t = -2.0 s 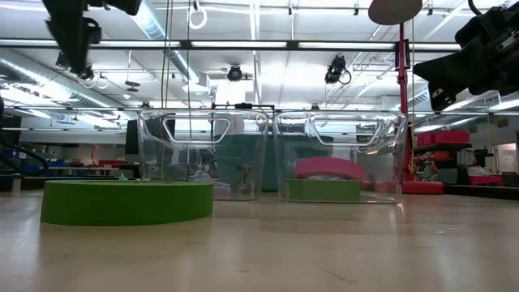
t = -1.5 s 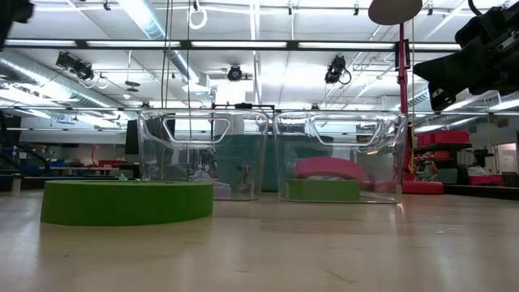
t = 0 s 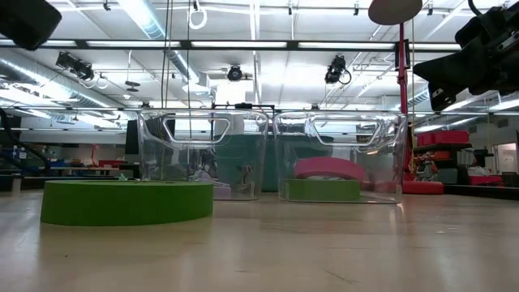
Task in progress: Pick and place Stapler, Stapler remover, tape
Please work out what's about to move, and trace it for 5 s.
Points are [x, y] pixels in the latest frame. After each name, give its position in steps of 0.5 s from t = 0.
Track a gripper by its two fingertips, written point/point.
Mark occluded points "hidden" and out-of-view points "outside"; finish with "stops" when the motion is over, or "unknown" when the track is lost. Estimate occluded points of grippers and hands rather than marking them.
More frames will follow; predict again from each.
pink and white stapler: hidden hidden hidden hidden hidden [76, 50] [137, 64] [199, 79] [218, 81] [238, 83] [253, 98]
robot's left gripper: outside outside outside outside [7, 72]/[11, 59] [144, 46]/[148, 35] [189, 60]/[191, 54] [219, 68]/[221, 64] [228, 68]/[230, 65] [242, 63]/[245, 60] [268, 83]/[270, 80]

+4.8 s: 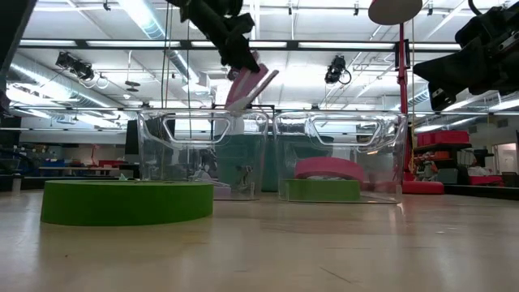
pink and white stapler: [250, 84] [257, 117] hidden hidden hidden hidden hidden hidden hidden hidden hidden
robot's left gripper: [258, 72]/[261, 69] [276, 109]/[276, 107] [276, 138]/[276, 138] [275, 142]/[274, 142] [273, 143]/[272, 144] [272, 143]/[272, 144] [273, 142]/[272, 144] [263, 145]/[261, 147] [257, 124]/[257, 125] [244, 91]/[245, 90] [216, 78]/[217, 72]

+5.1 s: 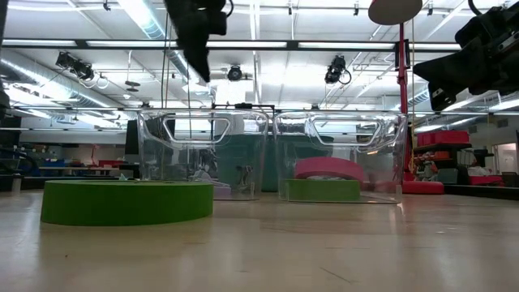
robot's left gripper: [209, 81]/[209, 75] [178, 97]/[173, 92] [137, 139]/[125, 136] [131, 157]/[114, 157] [134, 161]/[120, 163] [139, 160]/[126, 162] [132, 169]/[120, 172] [135, 174]/[122, 177] [136, 180]/[124, 183] [136, 178]/[124, 181] [135, 178]/[127, 180]

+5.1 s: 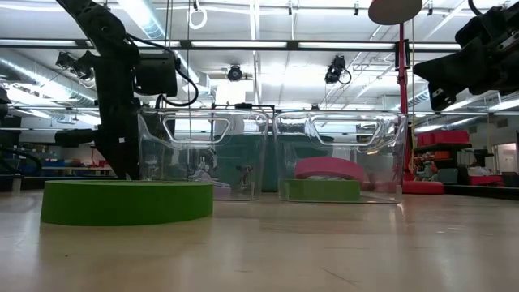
teal staple remover: [131, 183] hidden hidden [152, 151] [167, 129] [206, 103] [208, 122] [211, 138] [219, 140] [228, 142] [230, 181]
robot's left gripper: [134, 178]/[127, 180] [129, 184]/[127, 184] [133, 176]/[133, 176] [145, 146]/[145, 146] [159, 129]/[159, 129] [209, 92]/[208, 92] [217, 101]/[217, 101] [208, 140]/[208, 140] [222, 138]/[222, 138] [225, 137]/[224, 136] [231, 133]/[223, 132]

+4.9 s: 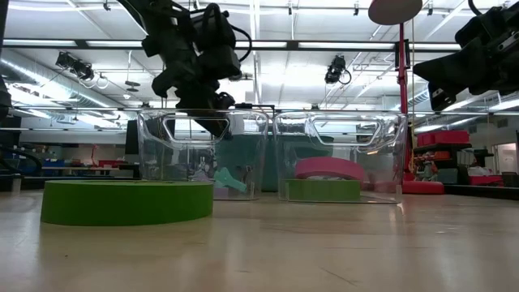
green tape roll: [127, 203] [127, 203] [127, 203] [127, 203] [127, 203] [127, 203] [127, 203] [126, 203] [120, 196] [111, 178] [120, 155]
robot's left gripper: [230, 137]/[222, 136] [242, 91]/[234, 88] [224, 56]/[209, 49] [184, 13]/outside [148, 40]/[80, 8] [138, 127]/[32, 118] [123, 186]/[13, 200] [106, 213]/outside [80, 220]/[14, 228] [67, 214]/[23, 218] [73, 151]/[32, 148]

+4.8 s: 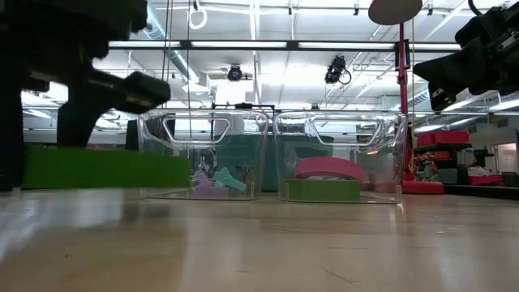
green tape roll: [105, 168] [143, 135] [181, 102] [218, 70] [257, 60] [297, 49] [308, 76] [316, 96] [319, 108] [325, 124] [335, 144]
robot's left gripper: [68, 185]/[25, 185] [100, 100]/[65, 93] [156, 57]/[135, 49] [213, 74]/[202, 71] [269, 42]/[266, 36] [304, 41]/[304, 33] [316, 78]/[316, 71] [320, 84]/[319, 76] [321, 90]/[320, 73] [320, 93]/[321, 75] [314, 102]/[316, 93]

